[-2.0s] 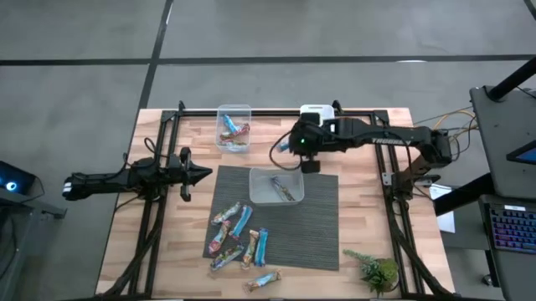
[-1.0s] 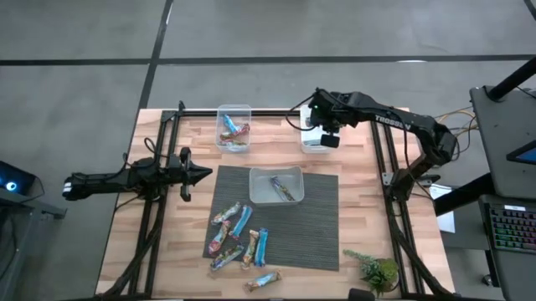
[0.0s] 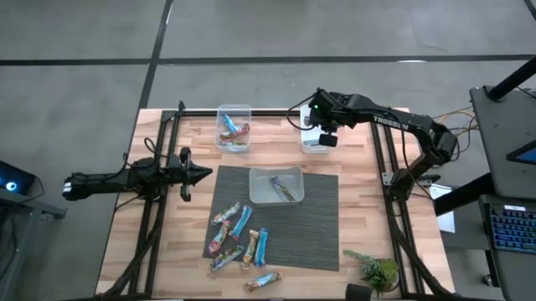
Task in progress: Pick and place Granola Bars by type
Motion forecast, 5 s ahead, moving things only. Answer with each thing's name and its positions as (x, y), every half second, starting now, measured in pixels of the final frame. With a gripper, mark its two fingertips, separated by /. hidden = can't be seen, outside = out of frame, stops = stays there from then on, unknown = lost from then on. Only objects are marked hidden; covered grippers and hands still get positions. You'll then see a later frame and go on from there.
robot's right gripper: (324, 123)/(325, 121) (324, 123)/(324, 121) (323, 123)/(324, 121) (322, 128)/(323, 126) (323, 129)/(323, 125) (322, 130)/(323, 123) (312, 142)/(312, 141) (305, 167)/(305, 167) (304, 175)/(304, 175) (322, 169)/(322, 169) (327, 173)/(327, 173)

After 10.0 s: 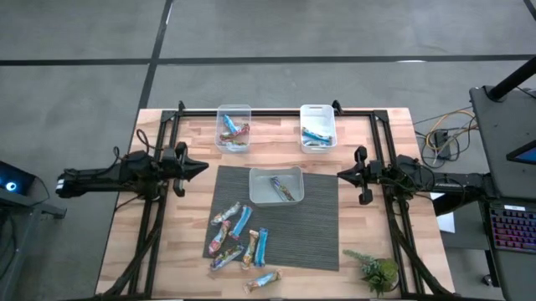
robot's left gripper: (210, 166)/(210, 166) (218, 162)/(218, 162) (237, 162)/(237, 162) (241, 165)/(241, 165) (234, 171)/(234, 171) (234, 176)/(236, 179) (232, 175)/(237, 182) (230, 184)/(235, 191) (235, 196)/(240, 202) (236, 199)/(240, 206) (230, 208)/(236, 214)

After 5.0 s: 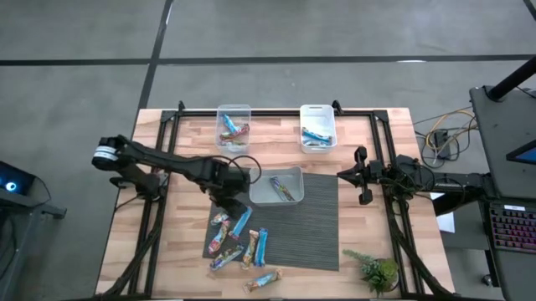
white and brown granola bar: (226, 213) (226, 213) (226, 213) (226, 213) (226, 213) (226, 213) (225, 213) (225, 213) (225, 212) (229, 207) (232, 201)
robot's left gripper: (230, 208)/(236, 214) (228, 204)/(235, 211) (229, 211)/(233, 220) (224, 210)/(227, 220) (224, 211)/(227, 220) (227, 212)/(230, 221) (229, 210)/(232, 219) (228, 209)/(231, 218) (228, 212)/(230, 217) stops

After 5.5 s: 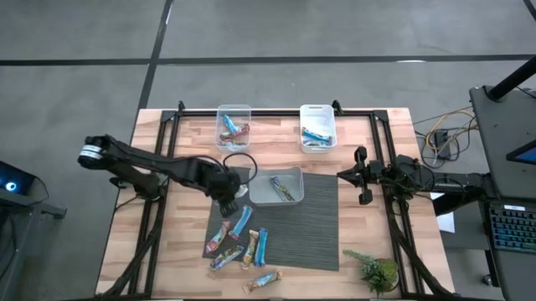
white and brown granola bar: (235, 195) (249, 173) (259, 155) (269, 141) (285, 130) (301, 120) (314, 108) (316, 97) (321, 106) (323, 109) (321, 114)
robot's left gripper: (233, 194)/(235, 198) (251, 172)/(252, 175) (263, 152)/(264, 156) (267, 134)/(269, 137) (284, 118)/(286, 122) (303, 114)/(304, 118) (312, 104)/(314, 108) (313, 93)/(315, 97) (320, 102)/(322, 105) (323, 104)/(324, 108) (322, 106)/(323, 110)

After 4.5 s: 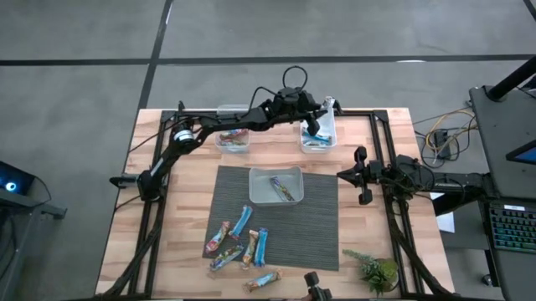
white and brown granola bar: (323, 109) (321, 114) (318, 119) (317, 123) stops
robot's left gripper: (323, 104)/(324, 108) (322, 106)/(323, 110) (319, 104)/(323, 111) (318, 105)/(323, 112) (320, 112)/(321, 113) (316, 110)/(316, 110) (305, 122)/(305, 122) (292, 141)/(292, 141) (290, 156)/(290, 156) (265, 178)/(265, 178) (241, 192)/(241, 192)

